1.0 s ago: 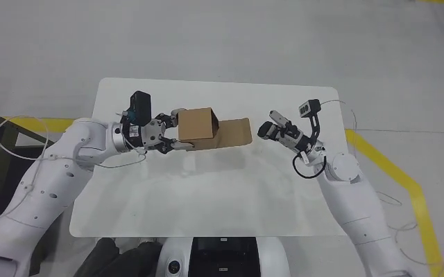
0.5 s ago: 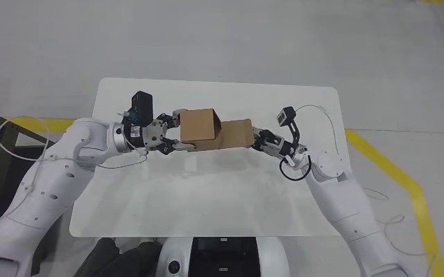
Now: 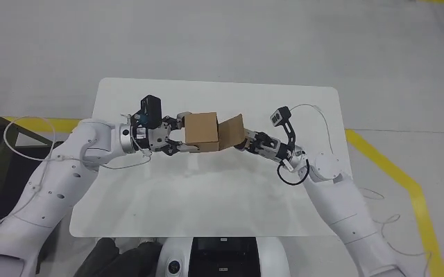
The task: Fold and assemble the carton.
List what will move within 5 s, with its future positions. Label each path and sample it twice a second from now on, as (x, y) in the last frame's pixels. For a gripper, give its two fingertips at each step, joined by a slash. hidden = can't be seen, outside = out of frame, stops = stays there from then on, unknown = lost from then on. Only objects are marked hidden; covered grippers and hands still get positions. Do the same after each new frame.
robot's right gripper: (239, 130)/(234, 138) (235, 130)/(230, 138) (231, 129)/(228, 137) (227, 129)/(226, 135) (224, 128)/(225, 134) (224, 127)/(225, 133) (223, 127)/(224, 133) (222, 125)/(225, 130) stops

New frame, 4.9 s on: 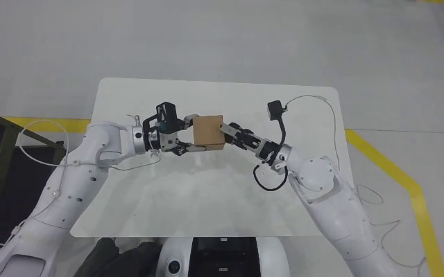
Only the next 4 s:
brown cardboard carton: (209, 133) (210, 133) (216, 138) (218, 143) (209, 143) stops
robot's left gripper: (200, 119)/(205, 150) (199, 118)/(205, 149) (210, 124)/(214, 153) (212, 127)/(216, 157) (208, 121)/(215, 159) (200, 109)/(211, 150) (165, 93)/(180, 129) (138, 86)/(154, 117) (139, 86)/(155, 117)
robot's right gripper: (221, 126)/(225, 130) (240, 116)/(243, 124) (258, 126)/(256, 119) (275, 129)/(268, 117) (279, 130)/(272, 117) (279, 127)/(273, 117) (268, 130)/(271, 120) (282, 128)/(296, 108) (286, 126)/(304, 104)

